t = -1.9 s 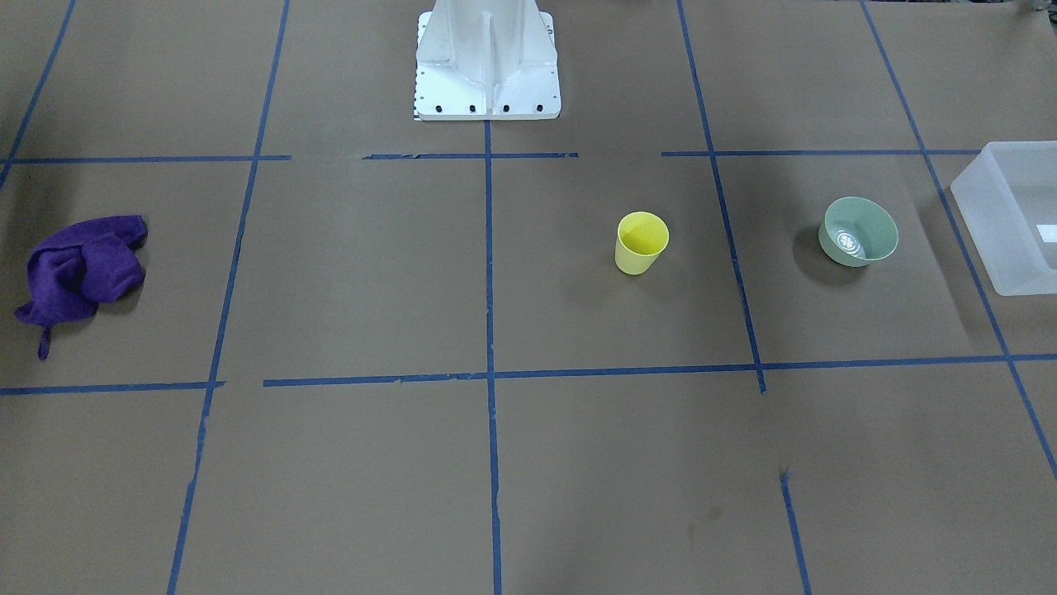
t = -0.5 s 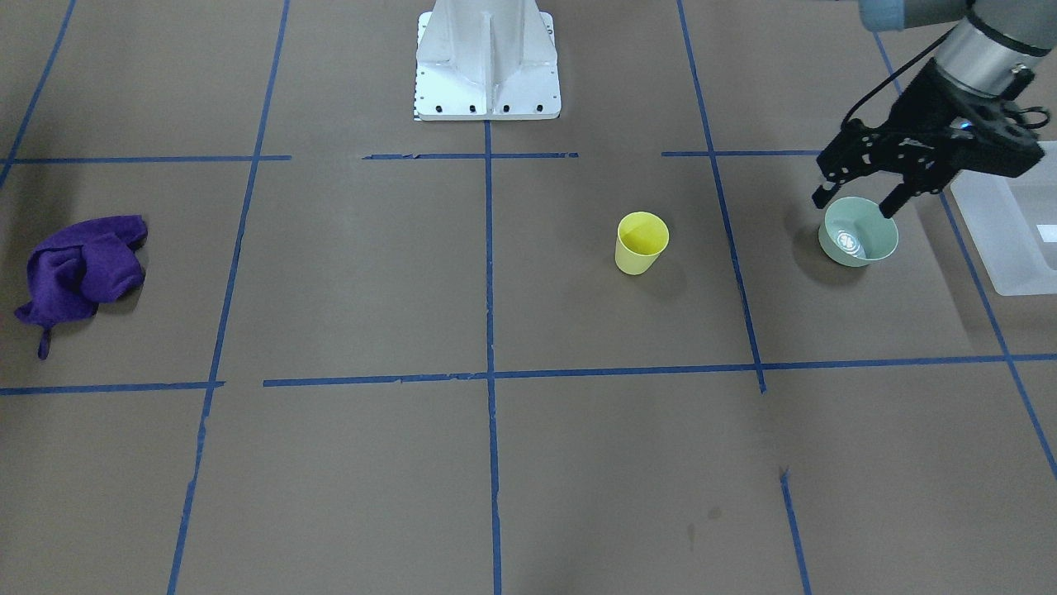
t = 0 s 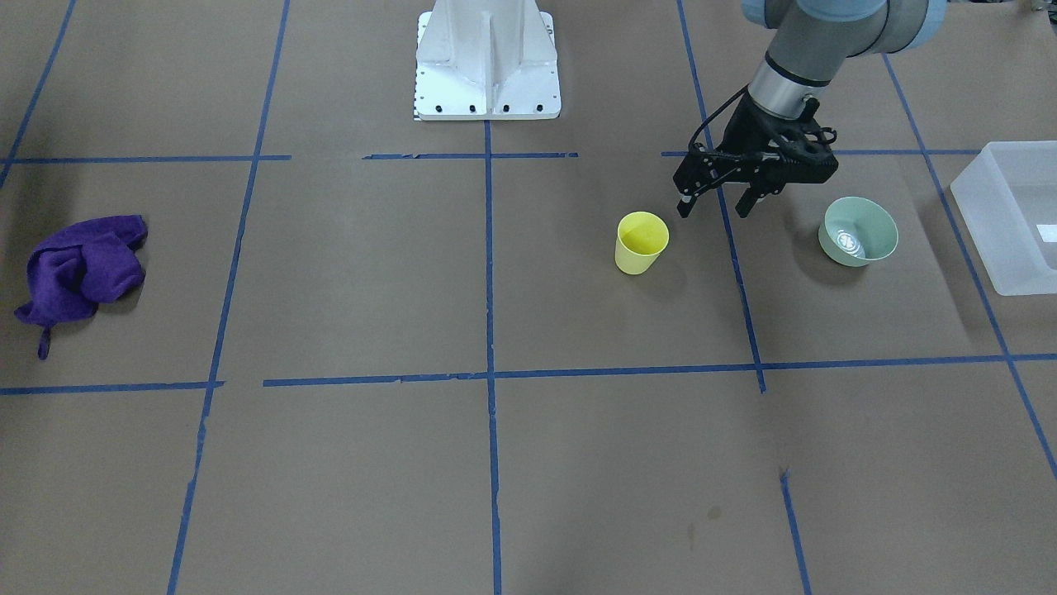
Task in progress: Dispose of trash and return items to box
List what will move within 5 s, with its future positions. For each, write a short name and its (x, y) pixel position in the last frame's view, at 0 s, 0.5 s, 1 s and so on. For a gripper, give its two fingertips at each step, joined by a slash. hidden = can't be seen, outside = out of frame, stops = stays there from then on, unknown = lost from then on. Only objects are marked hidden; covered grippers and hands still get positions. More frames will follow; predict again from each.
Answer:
yellow cup: (641, 243) (641, 243) (641, 243) (649, 241) (683, 234) (762, 236) (870, 244) (978, 252) hidden hidden hidden
purple cloth: (83, 271) (83, 271) (83, 271) (83, 271) (83, 271) (83, 271) (83, 271) (83, 271) (84, 271) (80, 256) (75, 237)
robot's left gripper: (739, 216)/(685, 215) (705, 231)/(654, 233) (687, 238)/(643, 240) (664, 240)/(651, 241) (697, 233)/(695, 233) (764, 232)/(762, 232) (881, 240)/(878, 240) (1015, 250)/(1012, 250) outside outside outside
robot's right gripper: outside outside outside outside outside outside (32, 266)/outside (80, 264)/(15, 268) (77, 269)/(38, 271) (64, 256)/(59, 257) (43, 214)/(38, 214)

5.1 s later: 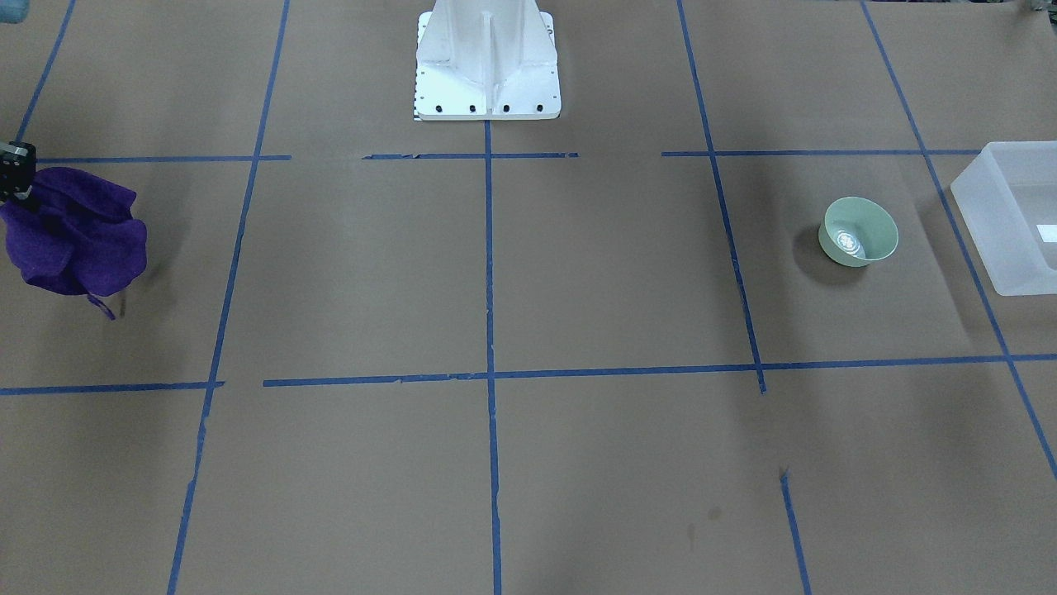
purple cloth: (74, 235) (47, 226) (19, 217) (6, 212) (4, 210) (2, 208) hidden hidden hidden hidden hidden
robot's left gripper: outside outside outside outside outside/(1049, 213) outside outside outside/(1004, 213) (980, 242)/(927, 232) (938, 242)/(889, 232) (910, 242)/(866, 232)
robot's right gripper: (36, 210)/(31, 211) outside outside outside outside outside outside outside outside outside outside

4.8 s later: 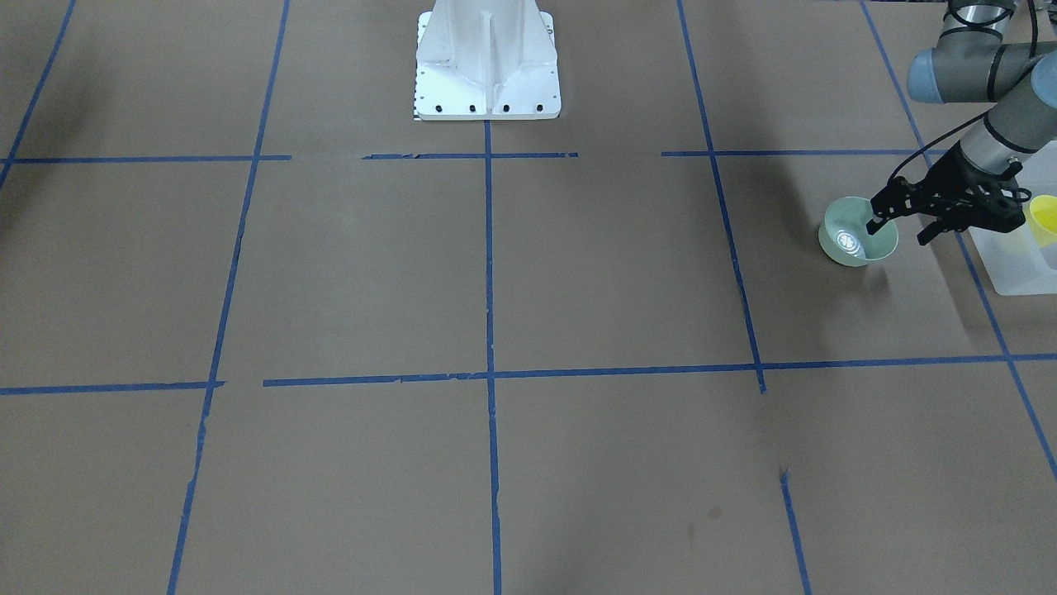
pale green bowl: (859, 231) (857, 231) (860, 229) (918, 214) (976, 199) (1031, 185) hidden hidden hidden hidden hidden
robot's left gripper: (917, 241)/(870, 231) (901, 242)/(865, 234) (880, 237)/(878, 237) (874, 203)/(872, 203) (920, 191)/(918, 190) outside outside outside outside outside outside

